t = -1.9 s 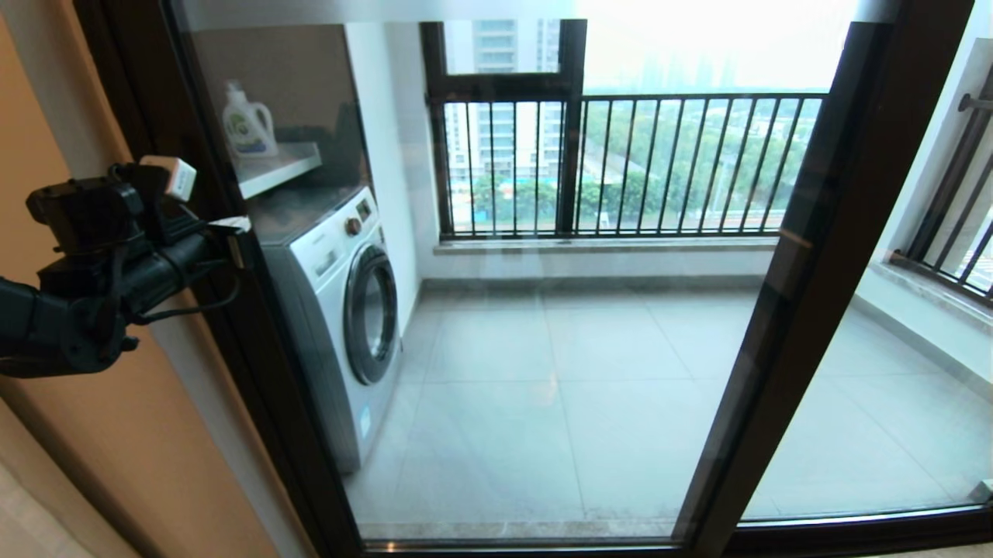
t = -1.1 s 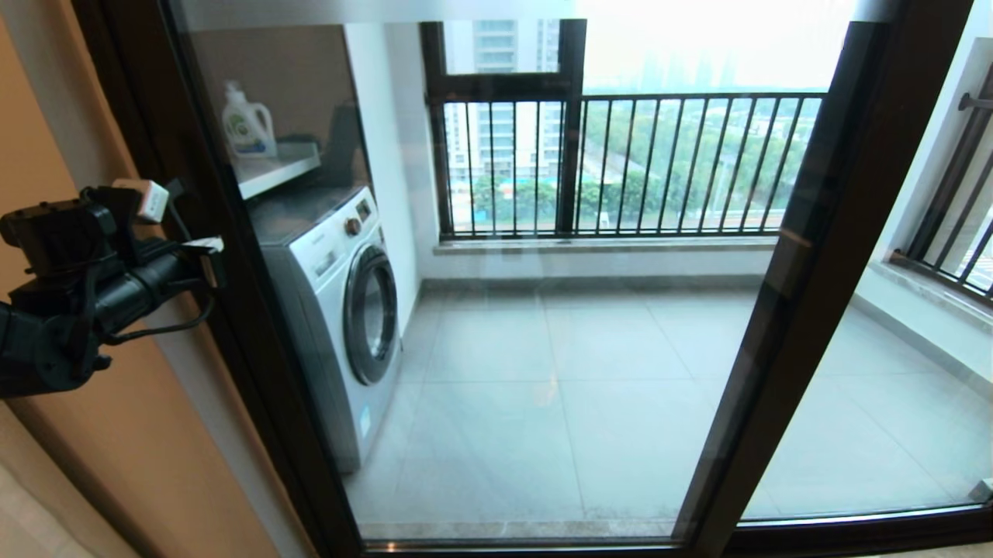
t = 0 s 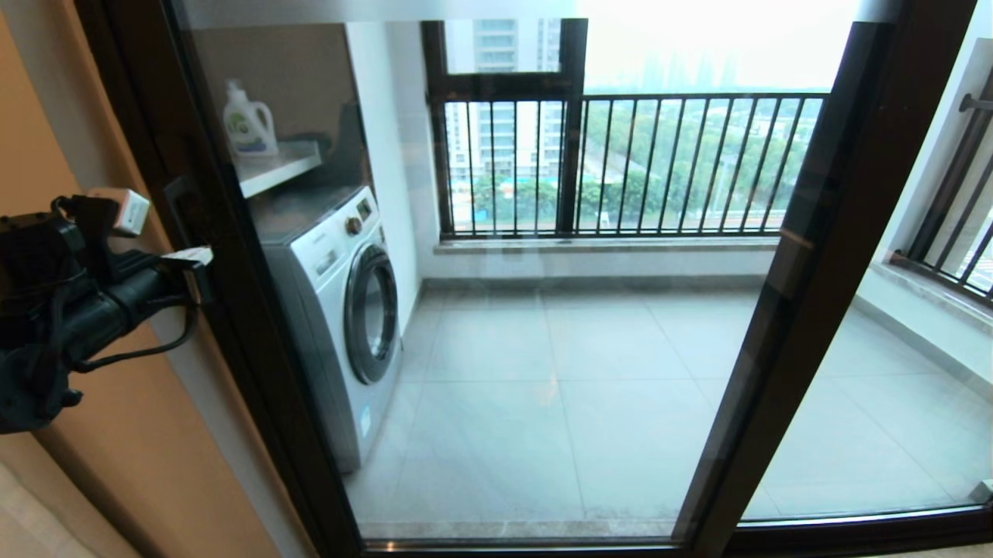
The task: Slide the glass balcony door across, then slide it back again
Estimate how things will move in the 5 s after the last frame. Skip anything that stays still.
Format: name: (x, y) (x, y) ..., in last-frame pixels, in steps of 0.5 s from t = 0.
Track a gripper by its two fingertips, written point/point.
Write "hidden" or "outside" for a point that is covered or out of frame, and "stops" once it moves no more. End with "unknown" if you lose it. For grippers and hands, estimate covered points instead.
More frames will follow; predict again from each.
dark-framed sliding glass door: (540, 270) (540, 270) (540, 270) (540, 270) (542, 270) (545, 270) (548, 270) (555, 270) (589, 270) (629, 271) (657, 273)
left gripper: (211, 253)/(199, 251) (183, 236)/(171, 232) (167, 216)/(156, 212) (154, 195)/(144, 192) (161, 197)/(151, 193) (169, 200)/(159, 196) (177, 203)/(168, 198) (186, 201)/(177, 197) (230, 193)/(219, 189) (281, 190)/(269, 185) (311, 186)/(300, 182)

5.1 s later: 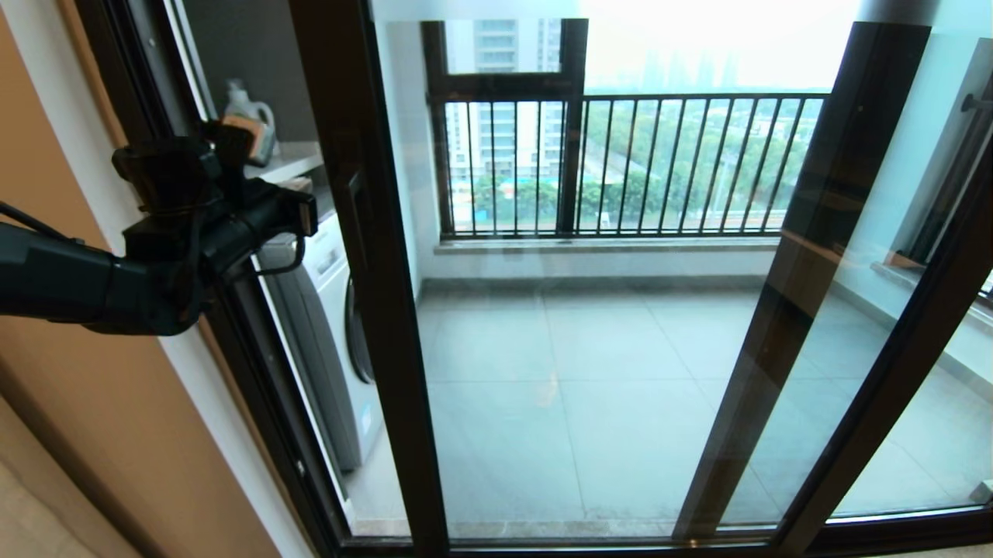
dark-framed sliding glass door: (661, 273) (673, 273) (684, 274) (705, 275) (731, 277) (744, 278) (751, 278) (759, 279) stops
left gripper: (315, 186)/(304, 181) (343, 187)/(333, 181) (372, 187)/(361, 181) (414, 185)/(403, 178) (464, 180)/(453, 173) (435, 178)/(423, 172) (375, 178)/(363, 171) (316, 178)/(302, 171) outside outside outside

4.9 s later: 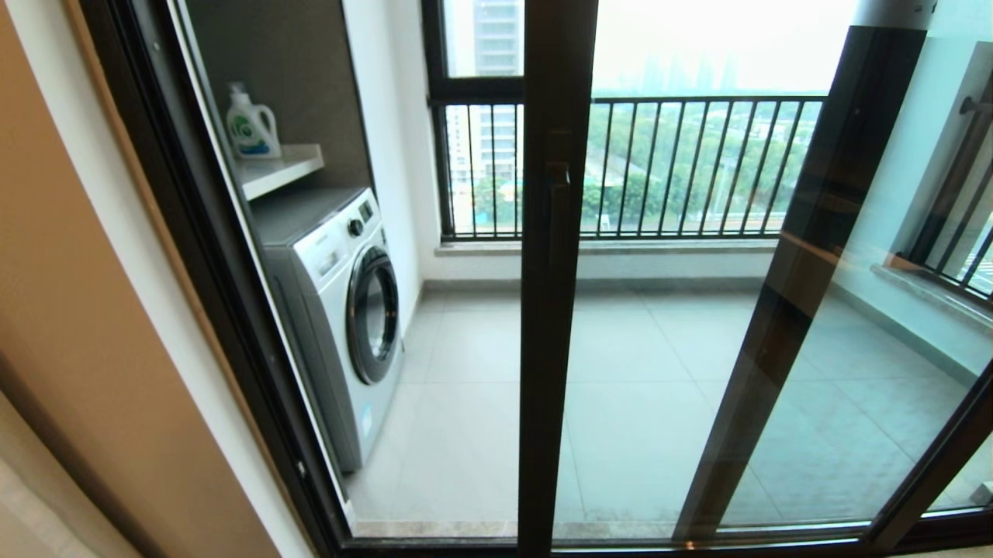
right gripper: outside outside outside outside outside outside (669, 248)/(679, 239) (605, 233)/(614, 226) (541, 218)/(549, 213) (524, 221)/(532, 216) (535, 216)/(543, 212)

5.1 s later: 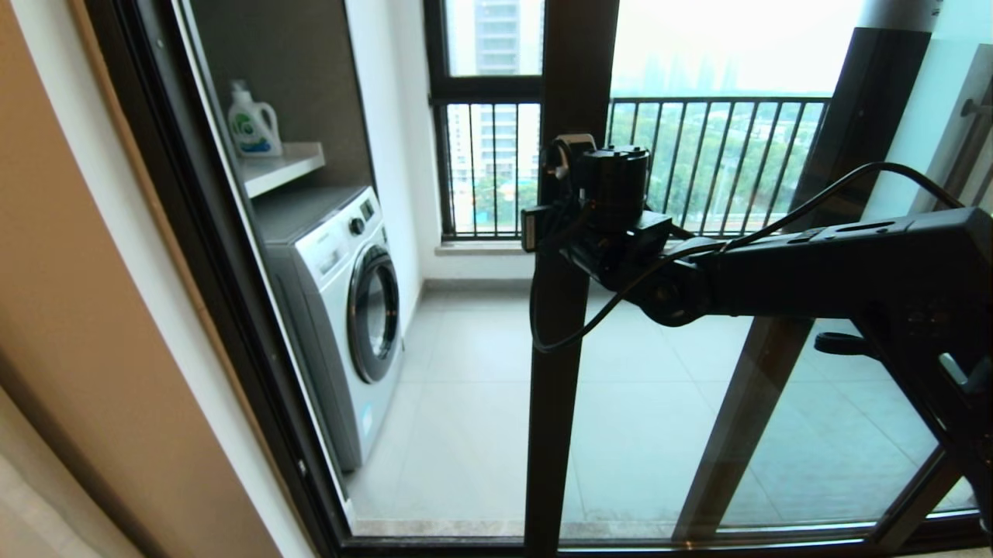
dark-framed sliding glass door: (768, 281) (780, 282) (786, 283) (788, 284) (791, 285) (803, 288) (822, 291) (833, 294) (839, 296) (852, 299) (869, 305)
right gripper: (537, 215)/(545, 211) (559, 221)/(566, 217) (568, 214)/(576, 209) (584, 207)/(592, 202) (590, 205)/(598, 200) (620, 202)/(627, 197) (663, 197)/(671, 193) (690, 193)/(698, 188) (708, 193)/(716, 189) (736, 193)/(743, 188) (776, 190)/(784, 185)

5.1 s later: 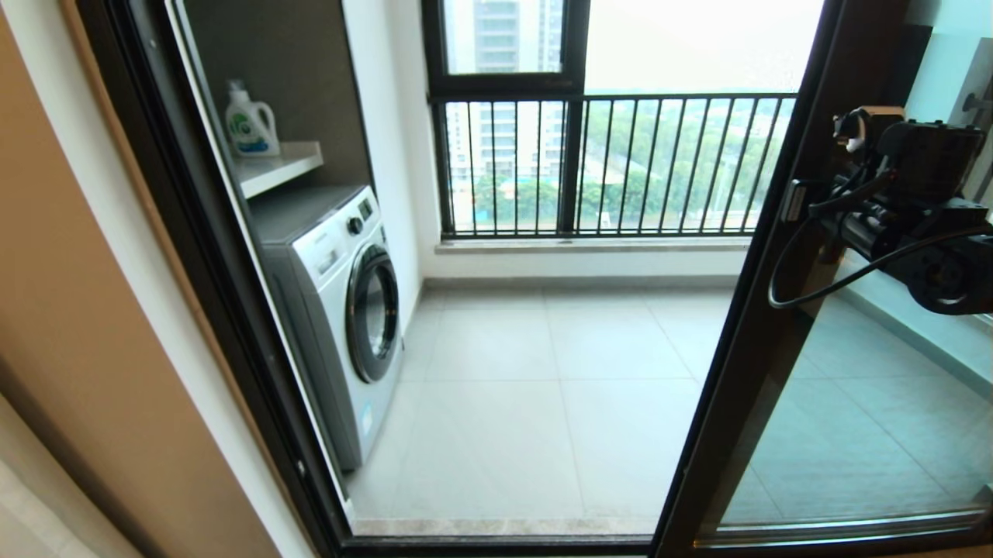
dark-framed sliding glass door: (874, 307) (883, 312) (886, 313) (887, 314) (888, 314) (890, 315) (895, 317) (898, 318) stops
right gripper: (788, 189)/(796, 184) (802, 186)/(810, 181) (807, 181)/(815, 177) (818, 186)/(826, 181) (829, 190)/(837, 186) (840, 194)/(848, 189) (853, 196)/(861, 191) (860, 201)/(868, 196) (864, 209)/(873, 203) (868, 216)/(877, 210) outside

